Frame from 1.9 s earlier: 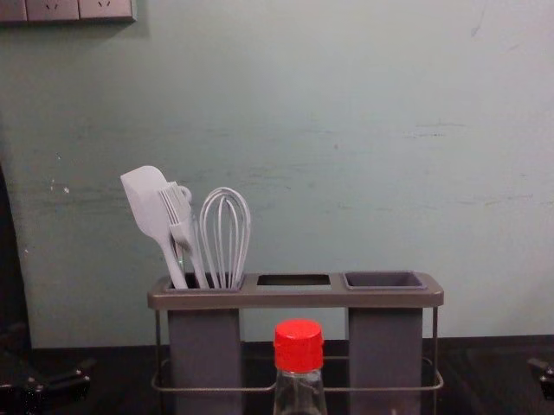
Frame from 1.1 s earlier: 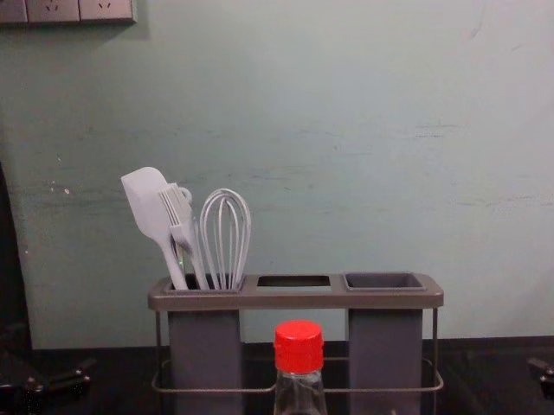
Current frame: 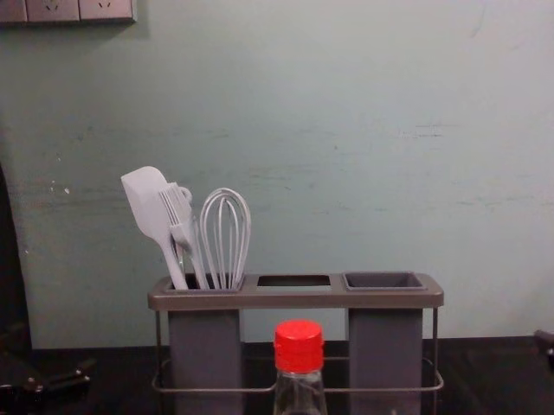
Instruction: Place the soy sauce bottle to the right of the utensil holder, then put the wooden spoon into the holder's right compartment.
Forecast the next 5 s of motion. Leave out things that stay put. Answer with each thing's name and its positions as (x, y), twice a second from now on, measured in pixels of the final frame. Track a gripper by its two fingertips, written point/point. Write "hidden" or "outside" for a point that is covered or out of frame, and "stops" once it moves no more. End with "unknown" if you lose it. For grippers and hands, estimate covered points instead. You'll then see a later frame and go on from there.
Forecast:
soy sauce bottle with red cap: (299, 373) (299, 373) (299, 373) (299, 373) (299, 373) (299, 373) (299, 374) (298, 374) (297, 375) (324, 363) (403, 351)
right gripper: (537, 336)/(552, 301) outside (442, 382)/(481, 329) (375, 382)/(418, 326) (297, 383)/(346, 327) (262, 381)/(312, 327) (244, 377)/(294, 326) (251, 369)/(289, 332) (257, 360)/(283, 337) (286, 324)/(312, 304) (364, 292)/(391, 274)

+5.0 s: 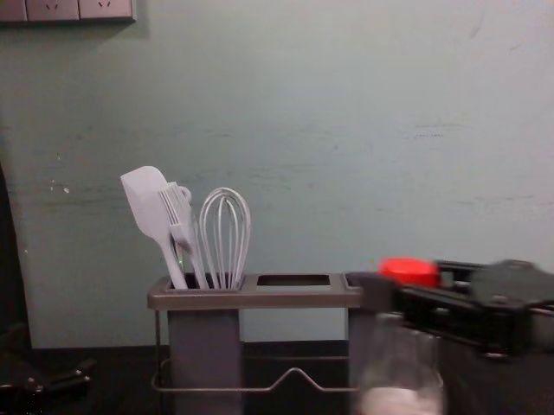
soy sauce bottle with red cap: (403, 351) (541, 350) (551, 353) (530, 343) (514, 340) (506, 342) (500, 345) (495, 348) stops
right gripper: (364, 292)/(391, 274) (517, 284)/(543, 267) (546, 282)/(552, 265) (509, 269)/(527, 257) (487, 266)/(509, 256) (480, 269)/(501, 259) (474, 277)/(495, 266) (469, 282)/(490, 272) (463, 283)/(495, 267) (458, 286)/(502, 264) (450, 271)/(498, 243)

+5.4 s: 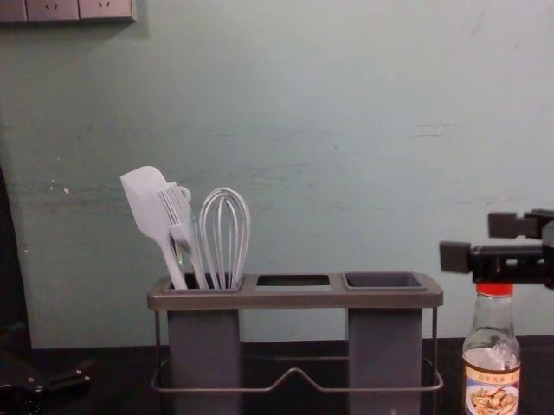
right gripper: (444, 257)/(493, 225) (377, 354)/(428, 311) outside outside outside outside outside outside outside outside outside

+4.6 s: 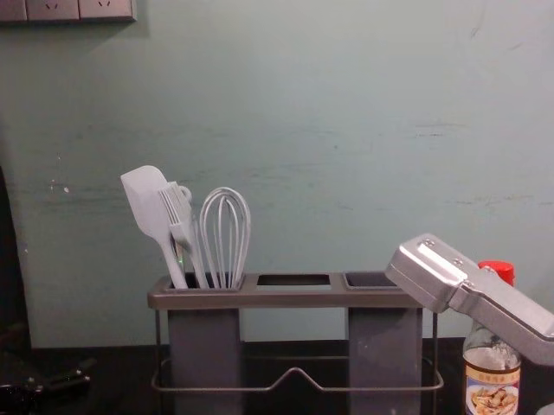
wooden spoon: hidden hidden hidden (383, 382) (437, 261) (401, 214) (364, 166) (349, 156) (347, 171) (346, 186) (355, 204)
right gripper: outside outside outside (335, 405)/(365, 367) (331, 193)/(364, 170) (309, 152)/(340, 133) (288, 111)/(316, 95) (279, 104)/(306, 89) (278, 118)/(305, 103) (277, 132)/(305, 117) (294, 150)/(322, 134)

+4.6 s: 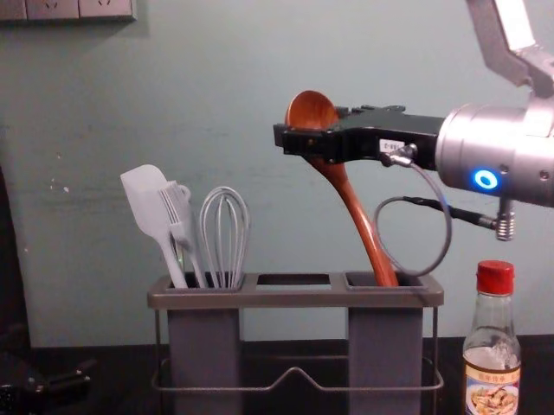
wooden spoon: (345, 189) (357, 208) (369, 226) (378, 243) (377, 256) (377, 270) (376, 278) (358, 283) stops
right gripper: (277, 135)/(305, 119) (298, 154)/(326, 138) (319, 173)/(348, 156) (336, 191)/(365, 173) (335, 205)/(364, 188) (334, 220)/(364, 202) (333, 221)/(371, 201) (331, 222)/(392, 200) (344, 213)/(410, 190) (385, 254)/(460, 223) (441, 341)/(523, 297)

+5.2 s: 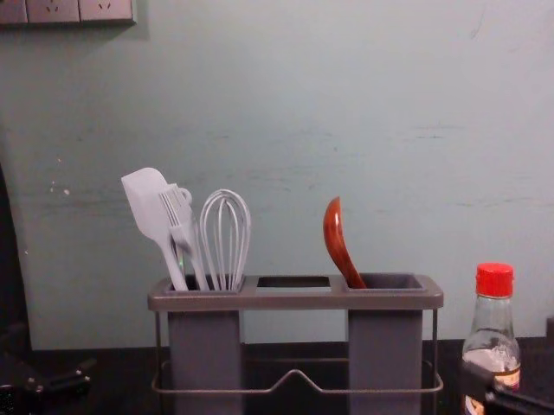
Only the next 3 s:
right gripper: (464, 379)/(549, 330) (498, 400)/(552, 356) (517, 413)/(552, 373) stops

